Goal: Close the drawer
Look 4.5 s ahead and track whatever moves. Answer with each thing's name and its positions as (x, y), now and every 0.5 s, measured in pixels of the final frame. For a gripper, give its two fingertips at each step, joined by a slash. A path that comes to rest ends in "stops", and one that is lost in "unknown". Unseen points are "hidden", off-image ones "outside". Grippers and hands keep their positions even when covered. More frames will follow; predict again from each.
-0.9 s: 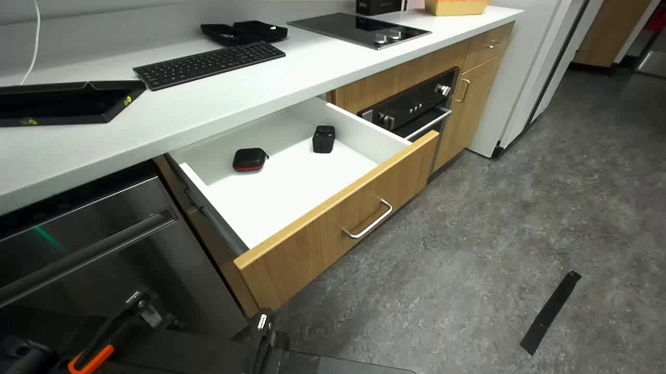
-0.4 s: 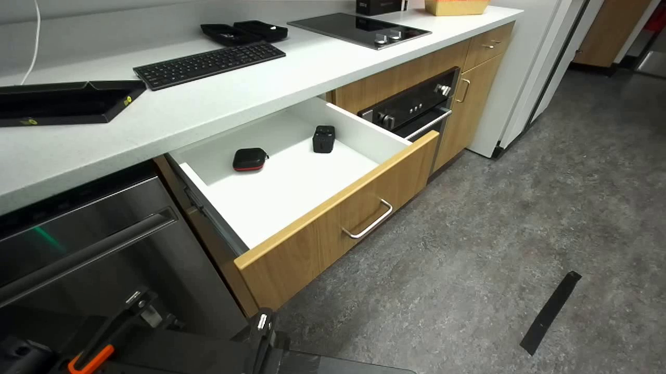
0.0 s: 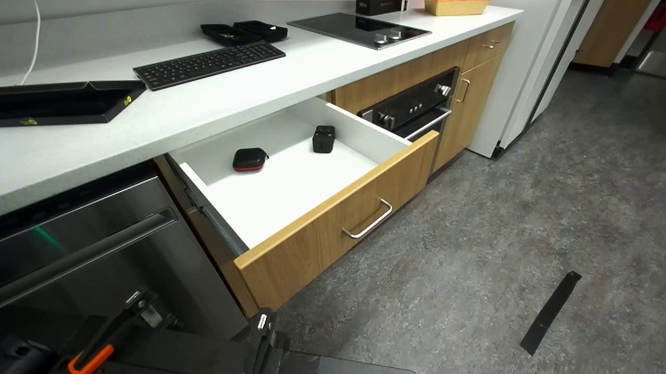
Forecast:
wooden drawer with white interior: (304, 195) (304, 195) (304, 195) (304, 195) (304, 195) (298, 190) (287, 181) (262, 157) (252, 150) (249, 147)
black and red zip case: (250, 159) (250, 159) (250, 159) (250, 159) (250, 159) (245, 156) (236, 149) (215, 132) hidden hidden
black cube adapter: (324, 139) (324, 139) (324, 139) (324, 139) (324, 139) (319, 136) (312, 132) (285, 115) hidden hidden
gripper: outside (422, 94)/(351, 94) (417, 87)/(346, 87) (448, 140)/(383, 135) (454, 210)/(401, 195) (460, 226)/(419, 208) (428, 217)/(392, 199) (366, 177)/(332, 164) (344, 162)/(312, 152) (348, 173)/(316, 163)

